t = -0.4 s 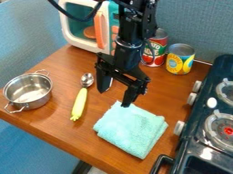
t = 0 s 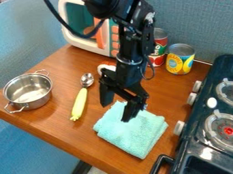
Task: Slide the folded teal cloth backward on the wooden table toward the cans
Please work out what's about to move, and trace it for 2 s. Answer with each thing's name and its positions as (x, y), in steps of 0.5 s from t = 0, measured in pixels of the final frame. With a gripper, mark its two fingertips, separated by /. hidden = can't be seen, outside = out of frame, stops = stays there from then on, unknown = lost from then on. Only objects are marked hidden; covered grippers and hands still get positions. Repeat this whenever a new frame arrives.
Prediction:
folded teal cloth: (131, 129) (131, 129) (134, 123) (143, 109) (151, 96)
black robot gripper: (104, 106)/(125, 121) (107, 125)/(125, 140) (112, 121)/(130, 134) (122, 108)/(140, 120) (131, 95)/(150, 105)

